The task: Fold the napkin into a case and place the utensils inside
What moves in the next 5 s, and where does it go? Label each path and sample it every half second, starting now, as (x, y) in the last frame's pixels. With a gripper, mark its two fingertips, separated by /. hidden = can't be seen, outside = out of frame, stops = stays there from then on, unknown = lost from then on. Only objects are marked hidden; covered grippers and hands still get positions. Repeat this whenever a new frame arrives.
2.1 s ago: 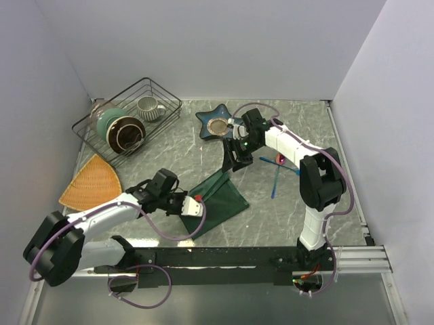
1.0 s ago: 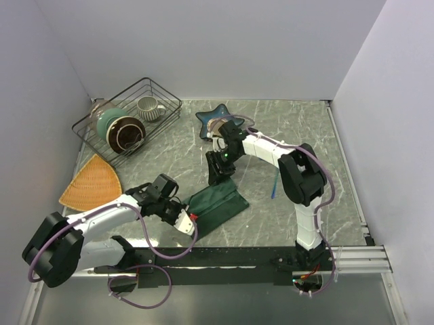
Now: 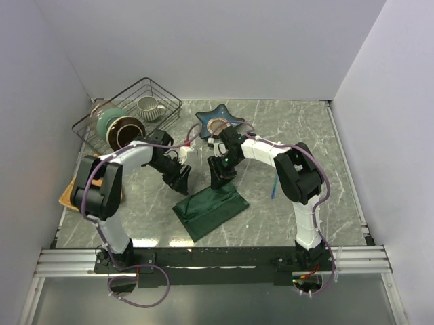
dark green napkin: (211, 209) (211, 204) (211, 198) (211, 192) stops
robot's left gripper: (183, 188)/(188, 194) (190, 201)/(191, 202) (195, 179)/(195, 179) (190, 173)/(196, 180) (170, 134)/(184, 152) (174, 171)/(180, 180) (180, 181)/(183, 193) (189, 185)/(190, 197) (210, 181)/(211, 192) (220, 181)/(221, 192) (221, 182)/(221, 187)
robot's right gripper: (212, 188)/(219, 187) (213, 188)/(220, 187) (223, 174)/(233, 173) (233, 161)/(245, 157) (250, 142)/(268, 128) (232, 160)/(246, 154) (232, 171)/(241, 169) (231, 177)/(241, 175) (233, 187)/(239, 188) (234, 192)/(237, 192) (237, 196)/(238, 197)

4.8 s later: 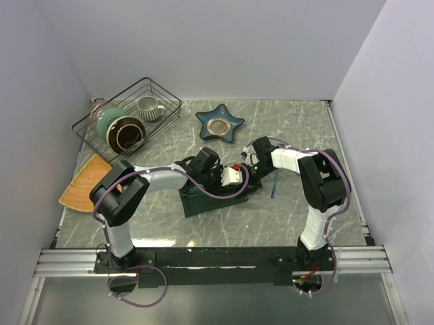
robot's left gripper: (221, 182)/(222, 189) (222, 179)/(222, 183) (220, 178)/(220, 193) (189, 163)/(194, 169) (180, 182)/(183, 185) (177, 183)/(183, 190) (196, 195)/(200, 208) (206, 200)/(207, 208) (202, 201)/(202, 201) (205, 196)/(205, 196) (203, 194)/(203, 194)
robot's right gripper: (236, 196)/(237, 196) (237, 197)/(238, 197) (236, 193)/(237, 194) (230, 175)/(233, 175) (224, 170)/(228, 171) (225, 179)/(229, 180) (225, 180)/(229, 180) (226, 180)/(229, 181) (225, 184)/(229, 184) (226, 185)/(234, 185) (231, 189)/(242, 183)

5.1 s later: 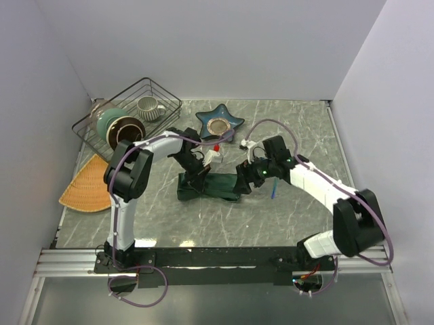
robot's left gripper: (203, 193)/(203, 193) (201, 195)/(201, 195) (200, 194)/(200, 195) (200, 194)/(200, 195) (197, 184)/(198, 187) (179, 169)/(182, 175) (179, 172)/(183, 182) (187, 175)/(188, 186) (190, 180)/(190, 188) (191, 181)/(191, 181) (190, 177)/(190, 177)
robot's right gripper: (233, 191)/(243, 182) (218, 195)/(223, 177) (214, 201)/(216, 187) (212, 194)/(213, 189) (212, 191)/(212, 191) (211, 184)/(211, 184) (216, 181)/(216, 181) (217, 180)/(217, 180) (218, 181)/(218, 181) (216, 185)/(220, 180) (206, 177)/(213, 168)

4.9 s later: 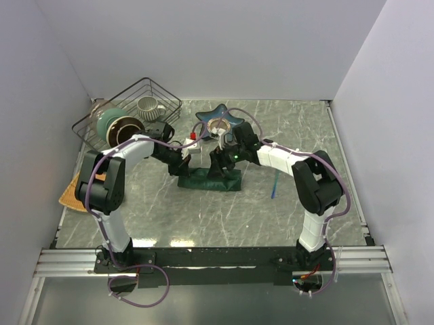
robot's left gripper: (190, 177)/(190, 177) (190, 178)/(190, 178) (190, 177)/(190, 177) (190, 177)/(190, 177) (190, 177)/(190, 177) (190, 177)/(190, 177) (189, 177)/(189, 177) (189, 177)/(189, 177) (189, 176)/(189, 176) (189, 174)/(190, 176) (184, 159)/(187, 163)
robot's right gripper: (207, 177)/(214, 169) (197, 181)/(203, 172) (198, 181)/(202, 176) (194, 175)/(198, 170) (194, 177)/(198, 173) (193, 178)/(199, 172) (193, 180)/(198, 174) (197, 179)/(203, 172) (194, 179)/(198, 174) (194, 177)/(194, 177) (197, 184)/(197, 184)

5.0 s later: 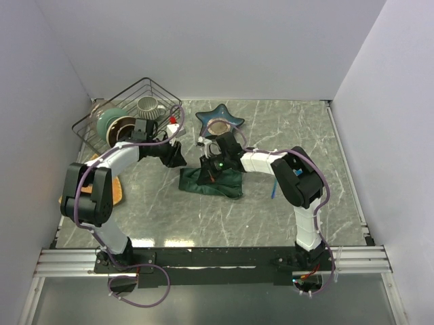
robot's left gripper: (184, 159)/(187, 164) (189, 165)/(191, 168) (186, 172)/(188, 175) (187, 172)/(190, 177) (189, 178)/(189, 179) (189, 178)/(189, 178) (189, 175)/(189, 175) (189, 175)/(189, 175) (189, 175)/(189, 175) (190, 172)/(190, 172) (191, 170)/(191, 170)
robot's right gripper: (197, 183)/(197, 183) (198, 187)/(198, 187) (199, 186)/(199, 186) (200, 185)/(200, 185) (201, 185)/(201, 185) (203, 183)/(203, 183) (204, 187)/(204, 187) (204, 180)/(204, 180) stops

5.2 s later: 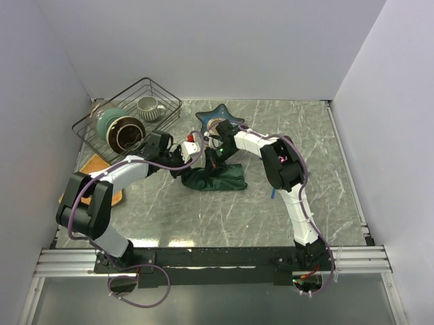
robot's left gripper: (191, 170)/(191, 171) (193, 171)/(195, 176) (194, 173)/(196, 178) (192, 170)/(194, 174) (193, 173)/(194, 175) (192, 174)/(193, 176) (192, 174)/(193, 176) (194, 167)/(197, 173) (183, 155)/(187, 160) (190, 164)/(192, 168) (188, 162)/(191, 166)
robot's right gripper: (204, 180)/(204, 180) (203, 180)/(203, 180) (203, 180)/(203, 180) (203, 180)/(203, 180) (196, 174)/(201, 175) (195, 176)/(200, 176) (197, 178)/(197, 178) (196, 172)/(196, 172) (196, 175)/(196, 175) (195, 170)/(195, 170) (196, 170)/(196, 170)

